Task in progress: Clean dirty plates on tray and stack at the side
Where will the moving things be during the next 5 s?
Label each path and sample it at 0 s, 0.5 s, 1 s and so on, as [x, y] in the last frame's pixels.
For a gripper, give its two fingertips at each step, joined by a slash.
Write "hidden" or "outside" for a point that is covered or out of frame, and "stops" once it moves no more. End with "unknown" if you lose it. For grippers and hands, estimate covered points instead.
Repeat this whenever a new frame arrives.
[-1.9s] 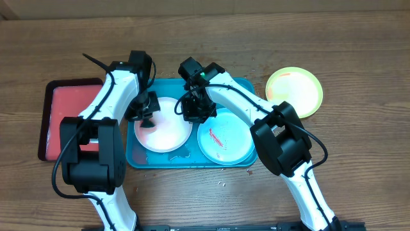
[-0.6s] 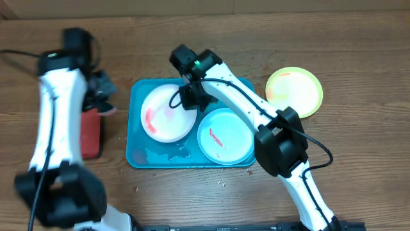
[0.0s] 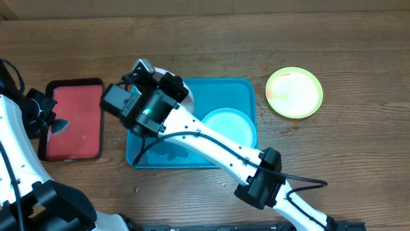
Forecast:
pale pink plate: [166, 94] [183, 88] [212, 79] [276, 65] [293, 81] [294, 87] [294, 92] stops
light blue plate: [227, 136] [227, 136] [227, 136] [227, 136] [227, 136] [227, 136] [227, 136] [227, 136] [225, 136] [222, 137] [218, 135]
green and pink sponge: [56, 123] [57, 122] [58, 122] [58, 121] [58, 121] [58, 121] [58, 121] [58, 121] [58, 121] [58, 120] [69, 117]
robot's right gripper: [184, 81]/[184, 81] [187, 73]/[187, 73] [244, 76]/[244, 76] [302, 79]/[302, 79] [334, 92]/[334, 92] [321, 94]/[329, 98] [262, 85]/[271, 84] [235, 116]/[246, 109] [238, 122]/[247, 116] [239, 126]/[247, 122] [241, 130]/[247, 128]

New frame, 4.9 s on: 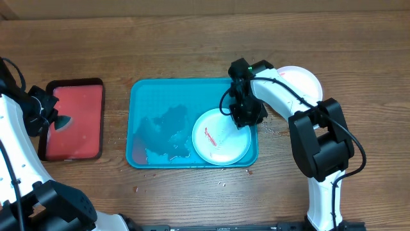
light blue plate: [221, 137] [205, 129] [191, 123] [187, 123] [185, 122] [185, 122] [188, 123] [188, 120] [186, 115] [184, 110] [199, 101]
green and pink sponge: [58, 120] [113, 108] [165, 102] [188, 117] [178, 120] [171, 122] [185, 126] [163, 126] [117, 123] [71, 121] [71, 123]
robot's left gripper: [55, 116]/[55, 116] [90, 98]/[90, 98] [172, 101]/[172, 101] [192, 115]/[192, 115] [179, 119]/[179, 119] [164, 115]/[164, 115] [194, 124]/[194, 124] [184, 131]/[184, 131] [134, 102]/[134, 102] [70, 116]/[70, 116] [67, 122]/[67, 121]
robot's right gripper: [240, 129]/[248, 127] [233, 126]/[234, 126] [217, 123]/[218, 123] [216, 123]/[216, 123] [214, 122]/[214, 122] [214, 122]/[214, 122] [218, 120]/[218, 120] [217, 121]/[217, 121] [220, 119]/[220, 119] [213, 104]/[213, 104] [202, 89]/[202, 89]

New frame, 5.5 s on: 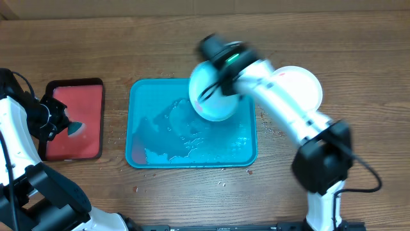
light blue plate: [215, 90] [256, 88] [285, 91] [294, 92] stops
robot's left gripper: [69, 122]/[69, 122] [69, 122]/[69, 121] [68, 121]/[68, 120] [68, 119]/[68, 118] [72, 130]/[82, 112] [61, 112]/[73, 94] [72, 114]/[91, 98] [91, 153]/[124, 143] [104, 155]/[137, 150] [123, 170]/[163, 194] [85, 161]/[134, 171]
robot's right gripper: [242, 85]/[242, 85] [321, 95]/[321, 95] [310, 91]/[336, 107] [296, 83]/[326, 97] [253, 95]/[286, 99] [269, 112]/[306, 117] [317, 161]/[360, 165] [329, 160]/[376, 168] [326, 150]/[371, 158] [326, 152]/[372, 160] [326, 148]/[372, 157]

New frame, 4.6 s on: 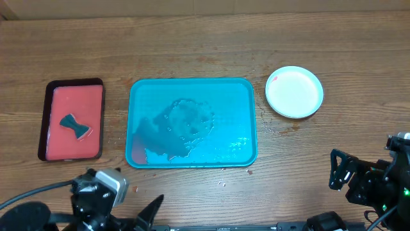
robot's left gripper: [121, 172]/[161, 197] [84, 161]/[132, 170] [82, 161]/[131, 169] [82, 161]/[131, 169] [82, 161]/[130, 169] [82, 161]/[130, 169] [82, 161]/[130, 169] [82, 161]/[130, 169] [85, 162]/[133, 170] [115, 129]/[155, 143] [113, 133]/[146, 133]
robot's right gripper: [326, 153]/[372, 162] [326, 148]/[372, 157] [326, 148]/[372, 157] [324, 133]/[367, 143] [304, 131]/[337, 134] [299, 127]/[331, 125] [295, 131]/[328, 129] stops

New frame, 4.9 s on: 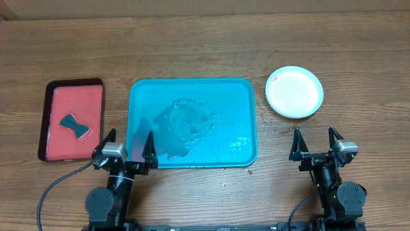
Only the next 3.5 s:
robot's left gripper: [115, 130]/[150, 133] [106, 138]/[139, 134] stops

